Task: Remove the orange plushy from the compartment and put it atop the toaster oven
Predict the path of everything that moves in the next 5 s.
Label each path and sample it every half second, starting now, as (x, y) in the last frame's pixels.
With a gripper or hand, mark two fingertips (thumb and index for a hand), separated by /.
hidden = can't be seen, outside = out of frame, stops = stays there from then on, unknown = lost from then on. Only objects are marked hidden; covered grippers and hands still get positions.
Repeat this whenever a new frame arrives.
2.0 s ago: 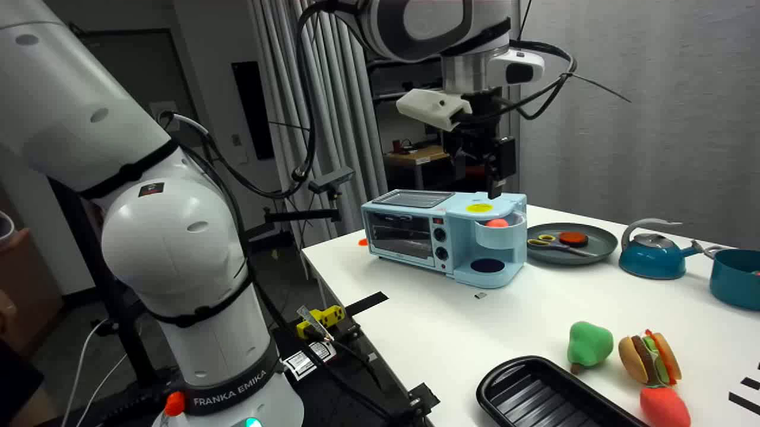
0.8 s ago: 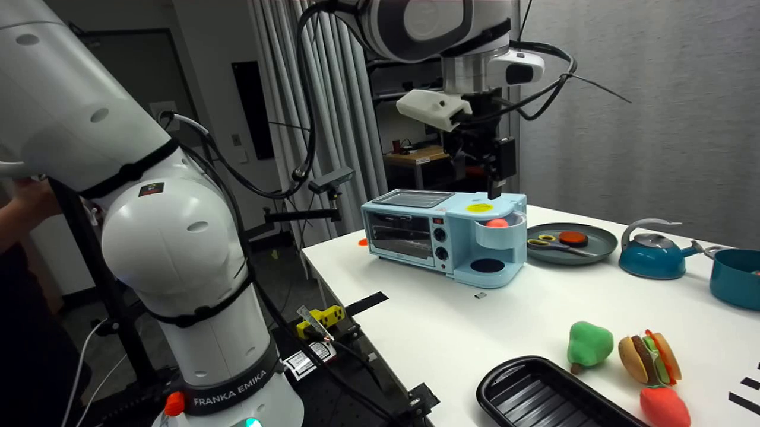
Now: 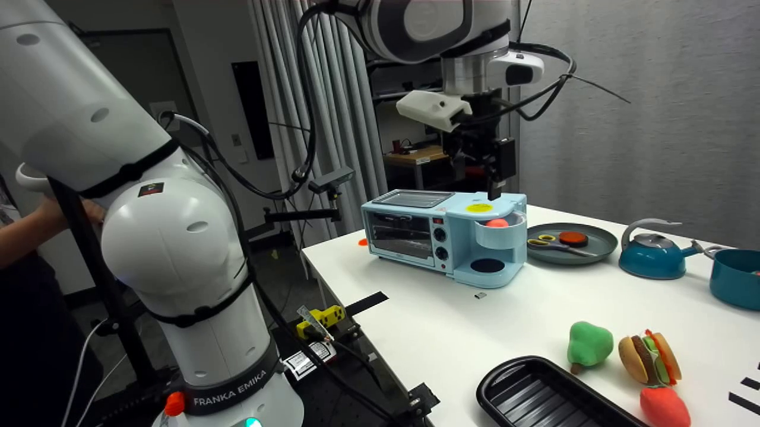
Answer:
operator's hand: (85, 197)/(104, 215) (98, 190)/(113, 207) (112, 185)/(125, 202) (116, 181)/(128, 198) (94, 180)/(81, 204) (107, 184)/(103, 206) (114, 179)/(121, 195) (120, 175)/(132, 189) (127, 173)/(139, 187) (134, 176)/(146, 190) (140, 184)/(152, 199)
gripper: (493, 198)/(462, 179) (489, 213)/(455, 198) (484, 218)/(447, 209) (497, 214)/(456, 209) (502, 210)/(460, 205) (504, 211)/(461, 207) (507, 218)/(463, 213) (509, 215)/(466, 211) (517, 217)/(475, 213) (510, 222)/(472, 218) (515, 224)/(477, 220)

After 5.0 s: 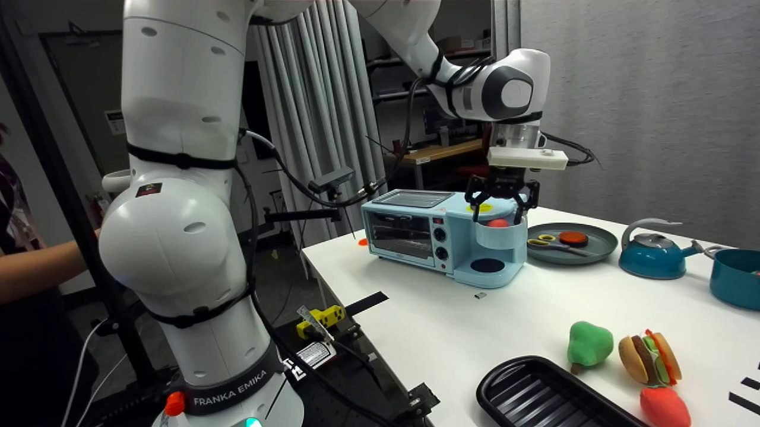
orange plushy: (496, 227) (497, 227) (499, 227) (499, 227) (502, 222) (511, 210) (521, 198) (519, 196) (497, 195) (466, 190) (451, 192)
operator's hand: (140, 184)/(152, 199) (143, 187)/(155, 201) (133, 180)/(146, 195) (119, 151)/(128, 168) (105, 131)/(112, 148) (91, 123)/(99, 139) (74, 117)/(85, 133) (74, 97)/(86, 114) (81, 83)/(94, 100) (86, 81)/(99, 98) (90, 82)/(104, 101)
gripper: (515, 224)/(477, 220) (516, 226)/(480, 221) (508, 230)/(492, 228) (502, 229)/(500, 228) (504, 220)/(501, 220) (512, 195)/(509, 196) (526, 180)/(523, 181) (515, 184)/(513, 185) (507, 189)/(505, 190) (465, 179)/(463, 180) (449, 183)/(447, 184)

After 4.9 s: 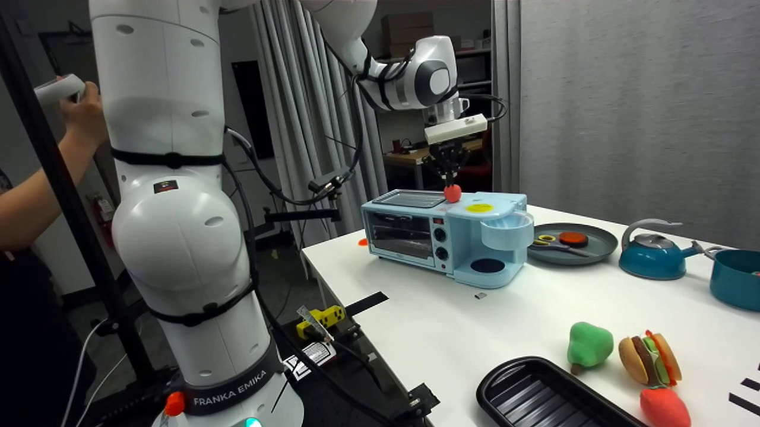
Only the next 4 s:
orange plushy: (452, 192) (441, 191) (436, 193) stops
operator's hand: (90, 82)/(104, 101) (86, 81)/(103, 104) (76, 79)/(96, 106) (66, 74)/(84, 107) (54, 78)/(61, 109) (38, 88)/(46, 116) (21, 100)/(33, 126) (24, 161)/(37, 183) (36, 230)/(47, 247)
gripper: (451, 183)/(449, 183) (434, 186)/(433, 186) (426, 189)/(424, 189) (426, 190)/(416, 190) (428, 187)/(401, 187) (437, 178)/(406, 179) (445, 173)/(412, 174) stops

